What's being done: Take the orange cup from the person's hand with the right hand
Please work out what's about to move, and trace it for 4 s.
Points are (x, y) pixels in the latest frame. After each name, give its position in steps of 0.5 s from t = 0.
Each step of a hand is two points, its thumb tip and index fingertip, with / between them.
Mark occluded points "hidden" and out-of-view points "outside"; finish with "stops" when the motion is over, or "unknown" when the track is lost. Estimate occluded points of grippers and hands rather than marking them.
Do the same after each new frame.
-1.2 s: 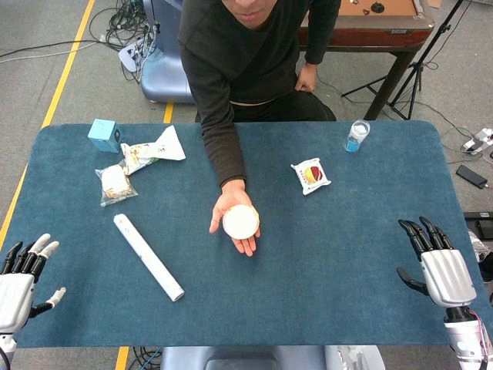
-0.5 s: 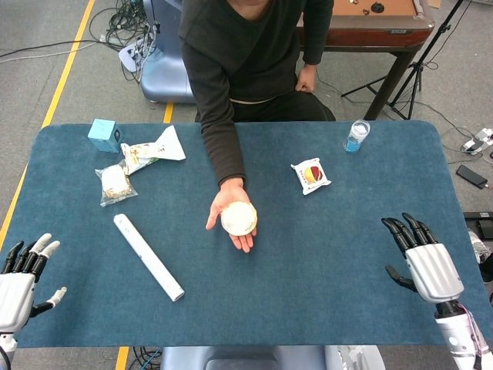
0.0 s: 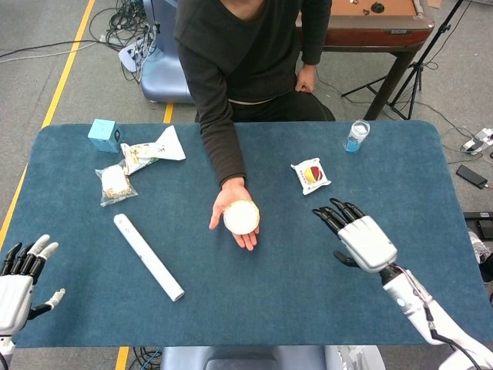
orange cup with printed lid: (241, 217) (245, 216) (242, 217) (241, 217) (249, 216) (276, 217) (308, 220) (298, 229) (309, 230)
left robot hand: (63, 290)/(57, 244) (62, 291)/(55, 244) (59, 291)/(52, 245) (54, 293)/(45, 246) (53, 294)/(45, 247) (56, 294)/(47, 247) (59, 294)/(51, 247) stops
right robot hand: (335, 253)/(313, 210) (286, 243)/(257, 205) (257, 238)/(227, 203) (244, 237)/(219, 207) (250, 233)/(228, 205) (278, 235)/(257, 206) (310, 237)/(291, 207) (299, 245)/(276, 211) (320, 233)/(302, 195)

